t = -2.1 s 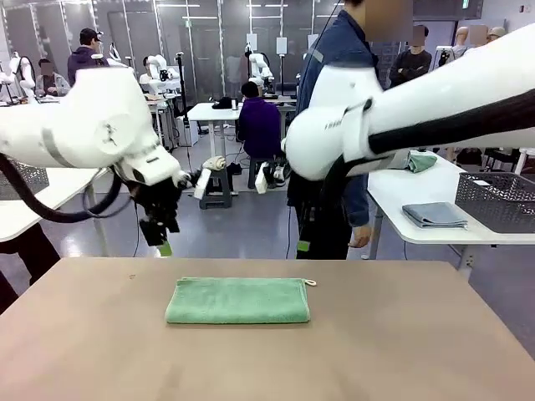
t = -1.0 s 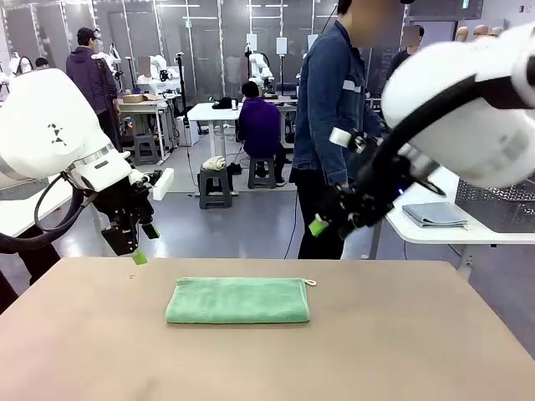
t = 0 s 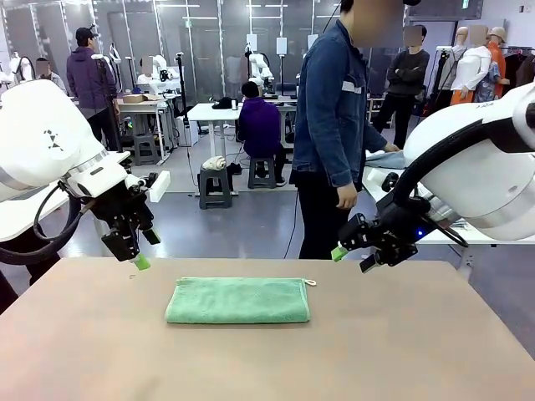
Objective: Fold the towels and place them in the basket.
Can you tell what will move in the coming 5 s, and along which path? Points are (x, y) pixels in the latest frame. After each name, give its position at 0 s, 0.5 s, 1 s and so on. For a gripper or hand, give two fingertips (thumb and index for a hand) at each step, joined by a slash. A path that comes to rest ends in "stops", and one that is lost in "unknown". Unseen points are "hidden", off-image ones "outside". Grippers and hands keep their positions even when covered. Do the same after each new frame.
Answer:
light gray towel: (396, 157) (387, 144) (393, 120) (395, 138) (397, 149) (387, 163) (378, 176) (429, 134) (397, 164) (379, 176) (375, 175)
hand on the left: (352, 203)/(342, 208) (370, 200)/(361, 206) outside outside (410, 124)/(412, 129) (404, 146)/(404, 152) (399, 168)/(396, 175) (447, 103)/(450, 109) (401, 155)/(398, 162) outside outside
hand on the right: (391, 150)/(400, 150) (390, 130)/(398, 132) (389, 100)/(398, 99) (400, 116)/(408, 115) (405, 120)/(411, 118) outside outside (410, 103)/(417, 101) outside outside outside
robot's left gripper: (145, 267)/(157, 244) (149, 251)/(157, 229) (131, 241)/(139, 219) (114, 245)/(125, 224) stops
robot's right gripper: (360, 269)/(335, 257) (361, 269)/(335, 257) (339, 286)/(312, 275) (319, 300)/(293, 289) (315, 303)/(289, 294) (313, 302)/(287, 295) (313, 301)/(287, 294) (318, 294)/(293, 290) (312, 295)/(287, 291) stops

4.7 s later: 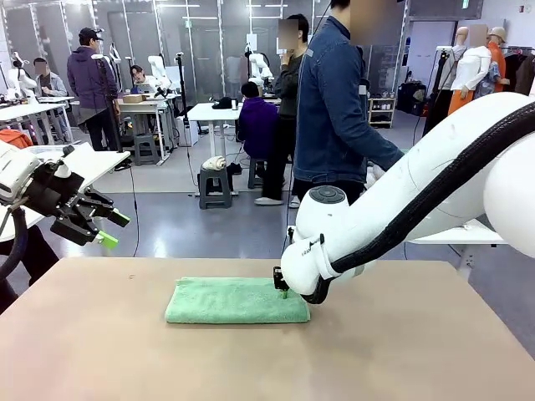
light green towel: (238, 300) (238, 300) (241, 300) (244, 300) (252, 300) (281, 300) (277, 299) (265, 297) (258, 298) (252, 298) (252, 299)
light gray towel: (374, 176) (375, 174) hidden hidden (394, 162) (402, 165) (395, 172) hidden hidden hidden hidden
hand on the left: outside outside outside outside (390, 170)/(388, 178) (385, 171)/(385, 179) outside (373, 170)/(373, 180) outside outside outside
hand on the right: outside outside outside outside (389, 145)/(399, 146) (398, 147)/(407, 152) (401, 162)/(410, 167) outside outside outside outside
robot's right gripper: (306, 297)/(286, 295) (308, 296)/(288, 294) (304, 296)/(293, 295) (299, 295)/(297, 294) (307, 294)/(306, 294) (338, 288)/(336, 288) (317, 276)/(315, 275) (275, 269)/(274, 269) (249, 268)/(247, 267) (242, 276)/(239, 276) (243, 278)/(228, 274)

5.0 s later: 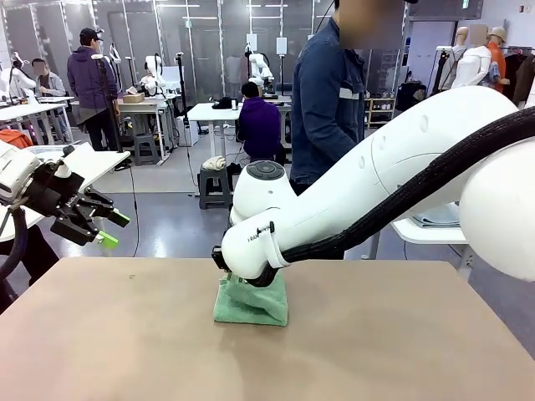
light blue towel: hidden hidden hidden hidden hidden hidden hidden hidden (376, 161) (368, 167) (337, 177)
hand on the left: outside outside outside outside outside outside (367, 241)/(354, 246) outside (354, 195)/(349, 205) outside (303, 193)/(297, 203)
hand on the right: outside outside outside outside outside outside outside (359, 153)/(363, 157) (360, 160)/(366, 165) (358, 162)/(362, 169) (340, 159)/(342, 168)
robot's right gripper: (243, 278)/(228, 274) (255, 271)/(226, 264) (289, 276)/(254, 268) (299, 275)/(264, 267) (298, 276)/(263, 268) (298, 276)/(263, 268) (299, 276)/(263, 268) (302, 293)/(268, 285) (302, 304)/(268, 298) (296, 303)/(267, 297) (291, 303)/(268, 299)

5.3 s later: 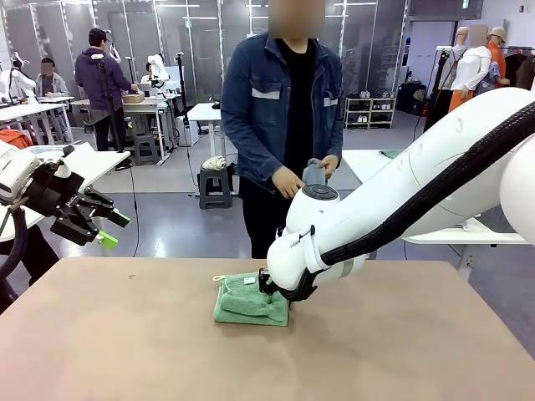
light green towel: (252, 299) (253, 299) (254, 298) (255, 298) (278, 295) (332, 287) (376, 283) (400, 283) (406, 284) stops
light blue towel: (314, 185) (314, 187) (317, 188) (319, 193) (300, 199) (261, 203) (255, 205) (267, 225) (268, 242) (260, 247) (253, 250)
hand on the left: (303, 185)/(297, 196) (299, 189)/(293, 200) (303, 185)/(298, 196) (311, 175)/(305, 184) (293, 174)/(287, 183) (256, 171)/(252, 181) (236, 189)/(233, 199) (225, 210)/(221, 217) (240, 216)/(236, 227) (242, 224)/(238, 236) (227, 226)/(223, 237)
hand on the right: (321, 164)/(324, 173) (320, 163)/(323, 176) (322, 165)/(323, 178) (324, 170)/(325, 181) (305, 172)/(310, 181) (266, 171)/(269, 180) (255, 169)/(258, 177) (262, 192)/(267, 198) (260, 209)/(267, 214) (262, 217)/(269, 222) (264, 222)/(270, 227)
robot's right gripper: (288, 304)/(270, 301) (279, 303)/(279, 303) (281, 302)/(280, 302) (281, 302)/(279, 302) (297, 295)/(295, 295) (357, 284)/(355, 283) (408, 276)/(406, 276) (428, 278)/(426, 278) (439, 283)/(424, 279) (451, 271)/(422, 264) (460, 203)/(422, 199)

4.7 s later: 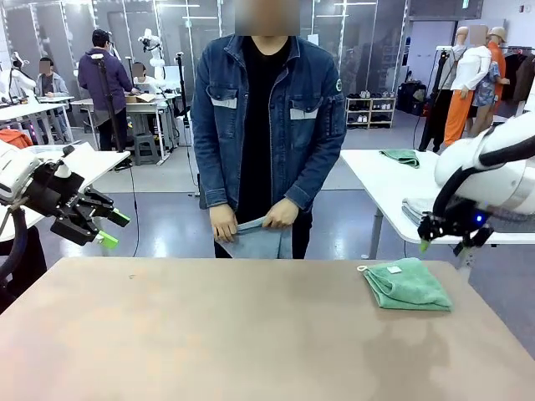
light blue towel: (257, 249) (251, 251) (244, 253) (238, 251) (240, 232) (241, 212) (239, 237) (236, 291) (232, 344) (237, 338) (239, 334)
hand on the left: (235, 228)/(231, 240) (221, 225)/(217, 235) (207, 223)/(204, 231) (195, 216)/(192, 223) (191, 193)/(187, 202) (186, 170)/(181, 181) (185, 187)/(180, 200) (187, 232)/(182, 248) (189, 277)/(184, 295) (196, 269)/(186, 284) (211, 244)/(206, 254)
hand on the right: (265, 222)/(272, 226) (264, 222)/(269, 227) (263, 221)/(267, 228) (264, 217)/(268, 224) (277, 199)/(282, 205) (290, 180)/(296, 186) (296, 199)/(302, 205) (297, 241)/(302, 249) (298, 284)/(302, 293) (297, 267)/(302, 277) (306, 238)/(318, 249)
robot's right gripper: (454, 253)/(423, 247) (463, 175)/(421, 171) (472, 178)/(429, 174) (472, 173)/(430, 169) stops

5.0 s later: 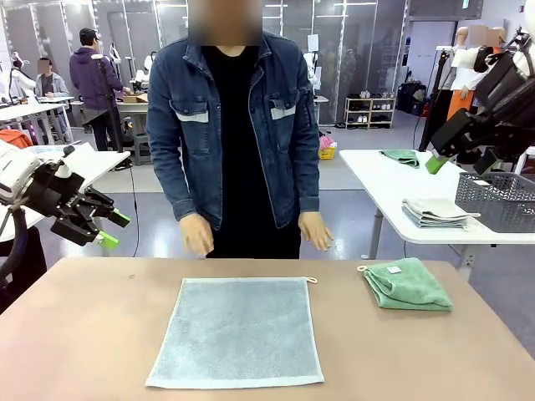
dark green towel: (400, 157) hidden hidden hidden hidden hidden hidden (398, 140) (395, 151) (391, 166) (392, 172)
hand on the left: (211, 244)/(206, 254) (206, 257)/(200, 265) (256, 253)/(249, 259) outside outside (380, 243)/(368, 249) outside outside outside (395, 143)/(393, 154) (399, 164)/(396, 173)
hand on the right: (306, 238)/(318, 249) (307, 221)/(311, 230) outside outside outside outside outside (392, 124)/(396, 125) (390, 125)/(395, 127) (386, 128)/(392, 131) (381, 134)/(386, 139)
robot's left gripper: (116, 245)/(128, 224) (146, 241)/(160, 215) (165, 269)/(177, 238) (147, 314)/(164, 275) (134, 333)/(152, 294) (131, 333)/(148, 293) (131, 333)/(148, 294) (126, 358)/(146, 314) (124, 379)/(142, 334) (135, 398)/(151, 355) outside/(161, 360)
robot's right gripper: (471, 173)/(429, 170) (412, 183)/(378, 194) (341, 242)/(336, 277) (319, 289)/(323, 329) (312, 291)/(315, 331) (310, 289)/(313, 329) (310, 289)/(313, 329) (313, 302)/(316, 344) (315, 334)/(319, 379) (309, 353)/(311, 397) (308, 354)/(308, 397)

